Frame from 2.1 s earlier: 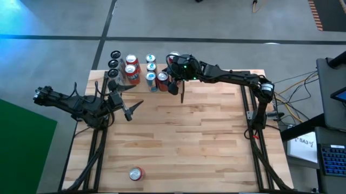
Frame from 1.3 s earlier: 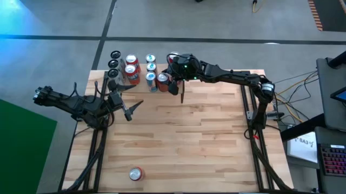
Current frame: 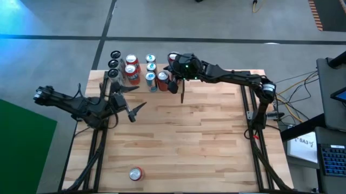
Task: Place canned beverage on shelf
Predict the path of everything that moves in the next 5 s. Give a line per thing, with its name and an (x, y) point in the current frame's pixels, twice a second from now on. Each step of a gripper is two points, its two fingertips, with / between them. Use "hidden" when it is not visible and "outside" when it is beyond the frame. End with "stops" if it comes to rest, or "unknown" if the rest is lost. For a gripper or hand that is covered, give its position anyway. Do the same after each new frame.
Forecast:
robot's left gripper: (139, 87)/(146, 101) (145, 86)/(150, 95) (155, 92)/(156, 93) (165, 86)/(165, 86) (165, 84)/(165, 84) (163, 80)/(163, 80) (150, 77)/(150, 77) (143, 76)/(143, 76) stops
robot's right gripper: (160, 80)/(163, 70) (165, 77)/(168, 67) (177, 79)/(177, 78) (185, 82)/(185, 82) (186, 81)/(186, 81) (185, 75)/(185, 75) (182, 57)/(182, 57) (185, 50)/(185, 50) (182, 51)/(182, 51) (179, 53)/(179, 53) (177, 56)/(177, 56)

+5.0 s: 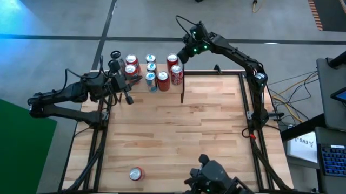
robot's left gripper: (142, 76)/(142, 76) (142, 76)/(142, 76) (142, 76)/(142, 76) (142, 77)/(142, 77) (142, 77)/(142, 77) (142, 77)/(142, 77) (144, 78)/(144, 78) (156, 76)/(156, 76) (164, 64)/(164, 64) (167, 59)/(167, 59) (168, 60)/(168, 60)
robot's right gripper: (177, 56)/(177, 56) (175, 56)/(175, 56) (176, 54)/(176, 54) (180, 55)/(180, 55) (176, 59)/(176, 59) (174, 58)/(174, 58) (174, 59)/(174, 59) (178, 57)/(178, 57) (185, 60)/(185, 60) (186, 67)/(186, 66) (188, 71)/(188, 71)

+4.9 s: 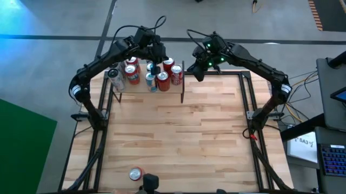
robot's left gripper: (168, 59)/(168, 59) (167, 59)/(167, 59) (168, 61)/(168, 61) (168, 61)/(168, 61) (167, 63)/(167, 63) (165, 64)/(165, 64) (163, 63)/(163, 63) (165, 61)/(165, 61) (166, 63)/(166, 63) (164, 65)/(164, 65) (161, 61)/(161, 61)

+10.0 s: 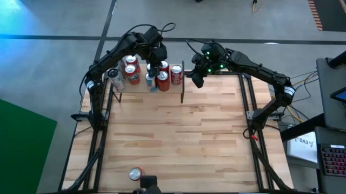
robot's left gripper: (161, 66)/(161, 66) (160, 67)/(160, 67) (160, 66)/(160, 66) (162, 69)/(162, 69) (164, 86)/(164, 86) (153, 109)/(153, 109) (145, 137)/(145, 137) (139, 165)/(139, 165) (129, 179)/(129, 179) (123, 186)/(123, 186) (127, 185)/(127, 185)
robot's right gripper: (186, 77)/(186, 77) (186, 77)/(186, 77) (186, 77)/(186, 77) (183, 78)/(183, 78) (185, 92)/(185, 92) (183, 108)/(183, 108) (183, 126)/(183, 126) (181, 143)/(181, 143) (169, 152)/(169, 152) (162, 157)/(162, 157) (152, 168)/(152, 168)

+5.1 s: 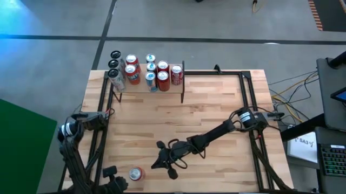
red soda can: (137, 174) (137, 174) (138, 172) (139, 171) (141, 170) (143, 169) (146, 168) (159, 152) (170, 135) (171, 120) (171, 110)
robot's left gripper: (128, 185)/(128, 185) (132, 182)/(132, 182) (133, 180)/(133, 180) (133, 177)/(133, 177) (134, 176)/(134, 176) (134, 176)/(134, 176) (136, 179)/(136, 179) (143, 170)/(143, 170) (152, 147)/(152, 147) (158, 126)/(158, 126) (149, 117)/(149, 117)
robot's right gripper: (151, 168)/(151, 168) (151, 171)/(150, 169) (152, 175)/(148, 162) (145, 177)/(141, 163) (142, 179)/(137, 165) (141, 178)/(137, 167) (144, 177)/(140, 167) (160, 156)/(156, 144) (170, 143)/(168, 131) (169, 126)/(169, 114) (168, 112)/(169, 102)

